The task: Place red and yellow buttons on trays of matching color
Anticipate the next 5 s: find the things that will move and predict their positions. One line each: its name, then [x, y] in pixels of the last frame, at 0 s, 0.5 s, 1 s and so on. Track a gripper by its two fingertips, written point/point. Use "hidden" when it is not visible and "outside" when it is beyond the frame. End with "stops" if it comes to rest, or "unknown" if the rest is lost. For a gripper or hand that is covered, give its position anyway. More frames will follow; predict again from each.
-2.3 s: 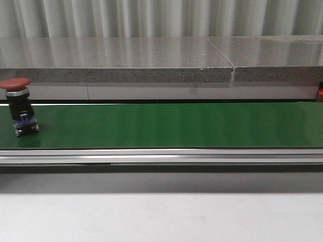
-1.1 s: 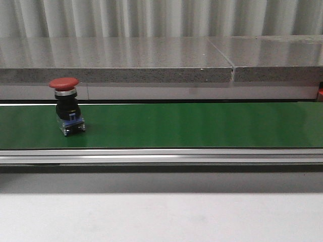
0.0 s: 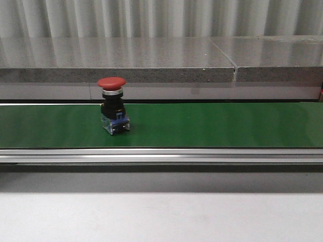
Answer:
red mushroom push button: [114, 106] [132, 106] [152, 106] [173, 106] [192, 105] [211, 105] [231, 105] [251, 105] [272, 105] [293, 105] [313, 104]
yellow mushroom push button: hidden hidden hidden hidden hidden [1, 105] [17, 105] [35, 105] [54, 105] [74, 104] [94, 104]

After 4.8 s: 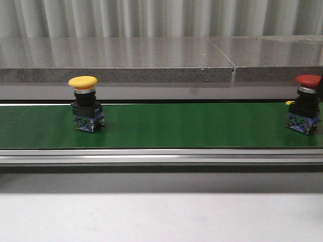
red mushroom push button: [305, 104] [319, 104] hidden hidden hidden hidden hidden hidden hidden hidden hidden
yellow mushroom push button: [86, 104] [105, 104] [124, 104] [144, 104] [163, 104] [181, 103] [200, 103] [219, 103] [238, 103] [257, 103] [278, 103]
black robot gripper: [321, 97]/[322, 91] [309, 102]/[322, 97] outside outside outside outside outside outside outside outside outside

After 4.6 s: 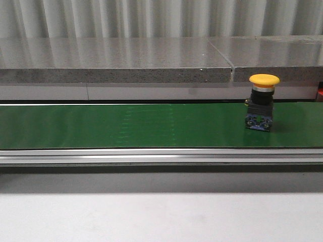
yellow mushroom push button: [261, 103] [282, 102] [300, 102] [316, 102] [322, 99] [322, 96] hidden hidden hidden hidden hidden
black robot gripper: outside outside outside [304, 96]/[322, 93] [310, 94]/[322, 91] [311, 90]/[322, 88] outside outside outside outside outside

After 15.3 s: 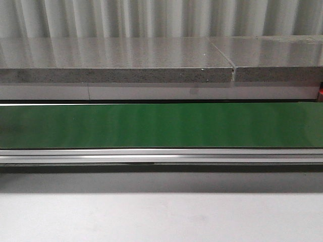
red mushroom push button: hidden hidden hidden [18, 100] [35, 100] [51, 99] [70, 99] [91, 99] [112, 99] [130, 99] [148, 99]

